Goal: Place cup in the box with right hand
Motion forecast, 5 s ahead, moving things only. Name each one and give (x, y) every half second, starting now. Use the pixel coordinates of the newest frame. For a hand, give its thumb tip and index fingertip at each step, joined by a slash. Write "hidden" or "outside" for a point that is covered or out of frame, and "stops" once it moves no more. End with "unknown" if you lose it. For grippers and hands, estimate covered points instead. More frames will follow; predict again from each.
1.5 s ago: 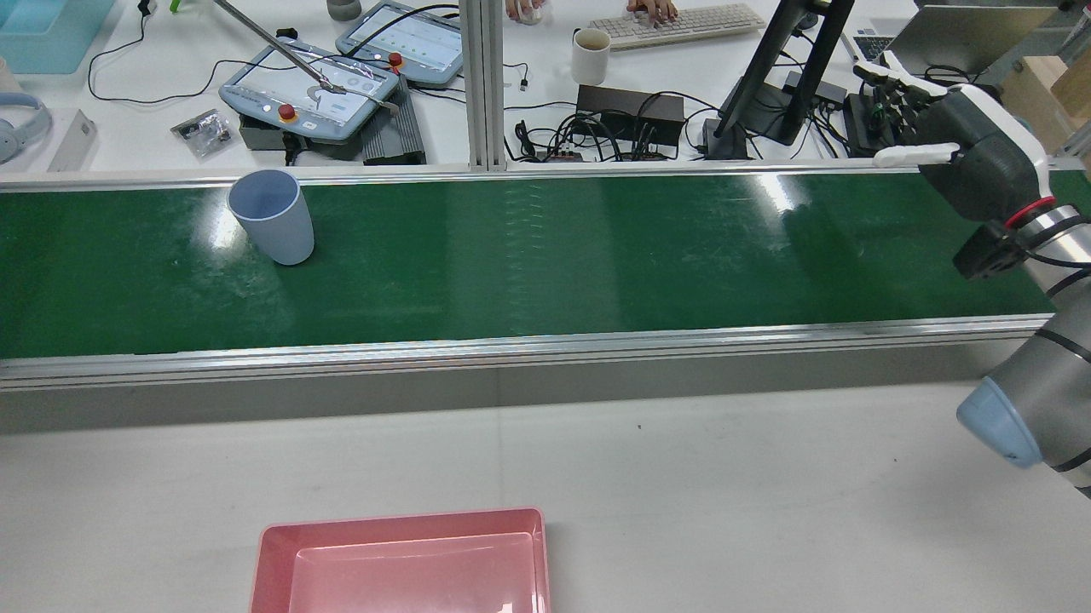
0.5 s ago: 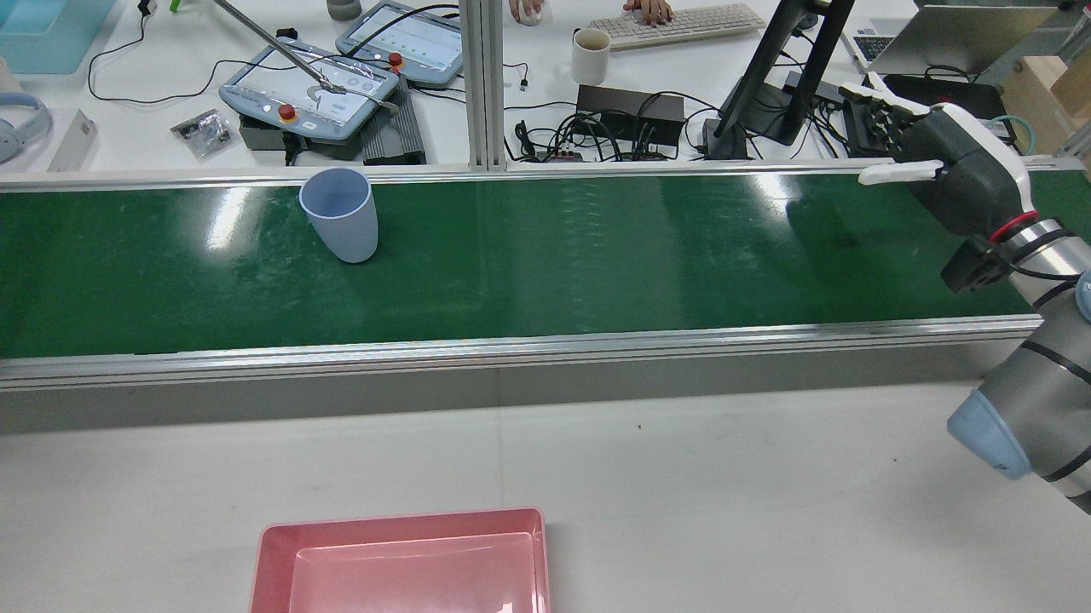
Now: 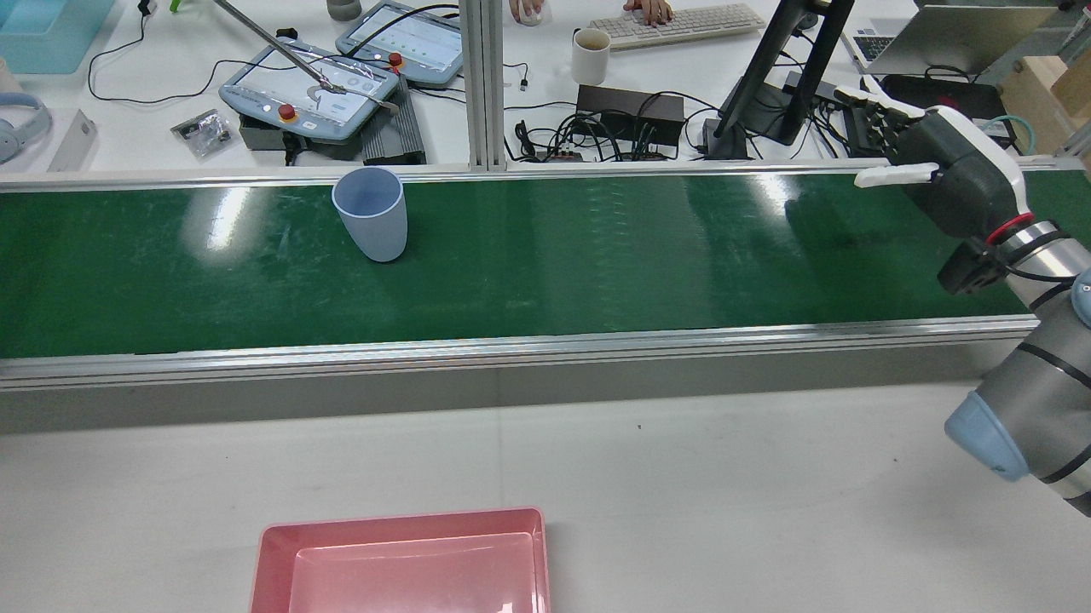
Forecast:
blue plastic cup: (372, 211) (406, 210) (441, 210) (475, 209) (507, 208) (539, 206) (572, 206) (605, 205) (637, 204) (666, 203) (697, 203)
robot hand: (856, 180)/(839, 90) (851, 180)/(835, 92) (846, 179)/(830, 94) (843, 180)/(827, 95) (843, 183)/(825, 95) (842, 186)/(823, 95) (833, 196)/(812, 104) (818, 206)/(797, 113) (805, 214)/(786, 119) (792, 226)/(775, 131) (782, 230)/(765, 133)

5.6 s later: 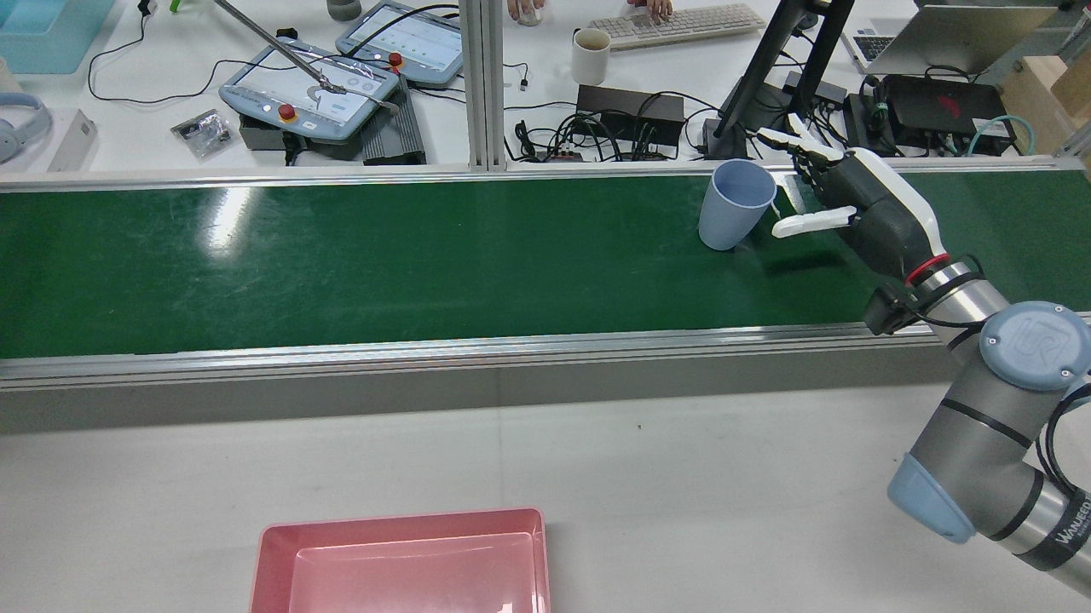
blue plastic cup: (735, 203) (765, 202) (790, 202) (802, 194) (806, 178) (768, 174) (646, 268) (541, 429) (506, 512) (491, 540) (490, 540)
robot hand: (772, 232)/(759, 133) (772, 234)/(759, 136) (769, 224)/(757, 152) (768, 203)/(754, 148) (772, 180)/(755, 116) (732, 180)/(708, 107) (606, 303)/(567, 218) (503, 486)/(451, 394) (468, 573)/(414, 453) (453, 602)/(399, 446) (452, 601)/(398, 448)
human hand on the right: (631, 3)/(651, 20) (637, 2)/(652, 13) (637, 2)/(649, 10) (636, 2)/(648, 12) (636, 2)/(648, 12) (636, 2)/(648, 12) (623, 1)/(634, 8) (596, 1)/(609, 6) outside outside outside

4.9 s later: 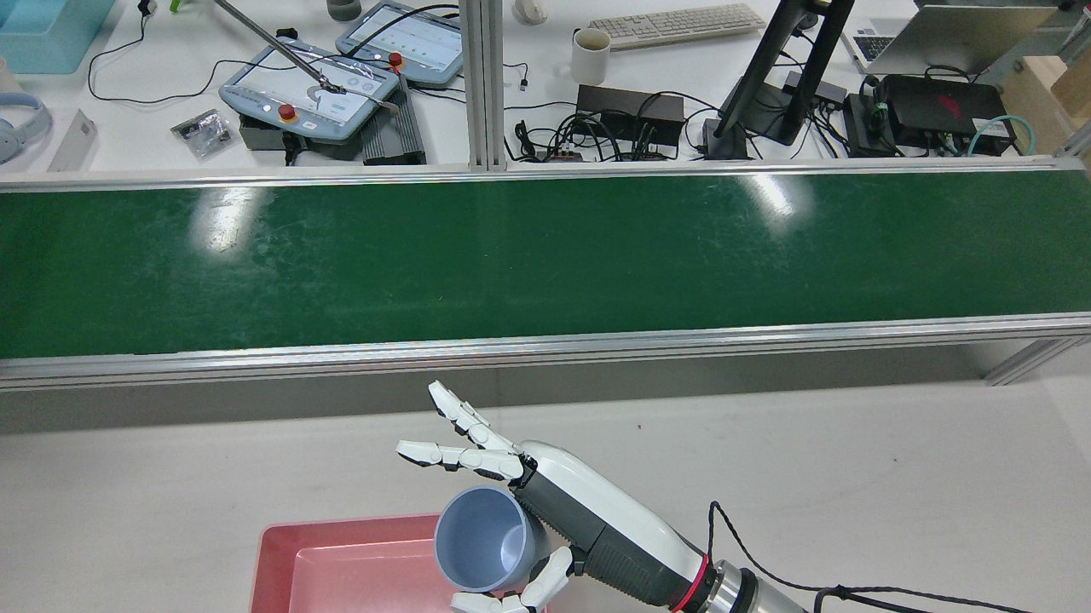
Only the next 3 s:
blue plastic cup: (489, 540) (491, 540) (502, 540) (481, 583) (426, 591) (404, 586) (404, 586)
robot hand: (452, 601)/(397, 448) (454, 601)/(399, 448) (467, 598)/(414, 441) (505, 610)/(419, 435) (565, 541)/(465, 368) (751, 221)/(720, 121) (921, 131)/(922, 54)

